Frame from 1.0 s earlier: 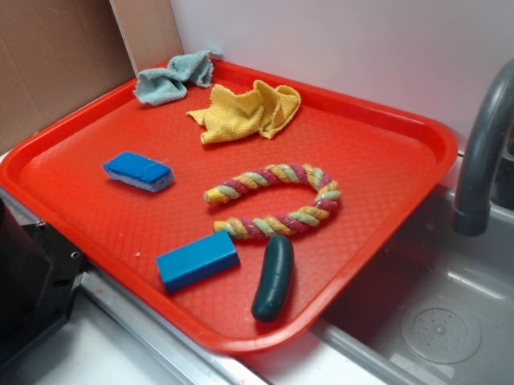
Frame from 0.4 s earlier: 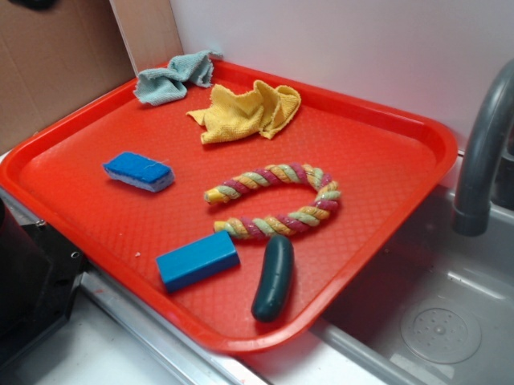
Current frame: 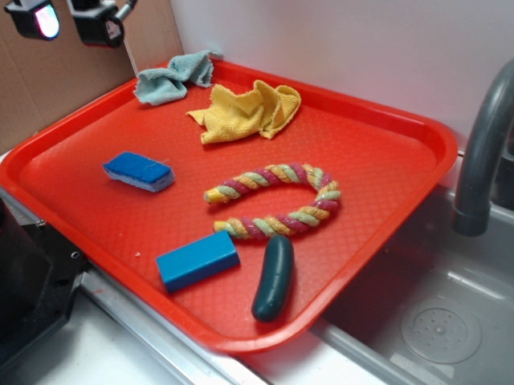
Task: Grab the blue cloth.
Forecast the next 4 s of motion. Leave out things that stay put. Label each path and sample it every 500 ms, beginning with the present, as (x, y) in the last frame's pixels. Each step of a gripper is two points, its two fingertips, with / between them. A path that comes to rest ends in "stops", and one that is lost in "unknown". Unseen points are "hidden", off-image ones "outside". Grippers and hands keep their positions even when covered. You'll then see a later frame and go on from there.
light blue cloth: (175, 78) (175, 78) (175, 78) (175, 78) (175, 78) (173, 77) (171, 79) (170, 77) (164, 68)
robot's right gripper: (50, 32)/(102, 37) (52, 31)/(105, 35) (101, 43)/(154, 47) (132, 72)/(180, 81) (127, 67)/(173, 77) (138, 81)/(179, 87) (149, 88)/(173, 90) (164, 100)/(177, 100) (141, 56)/(155, 57)

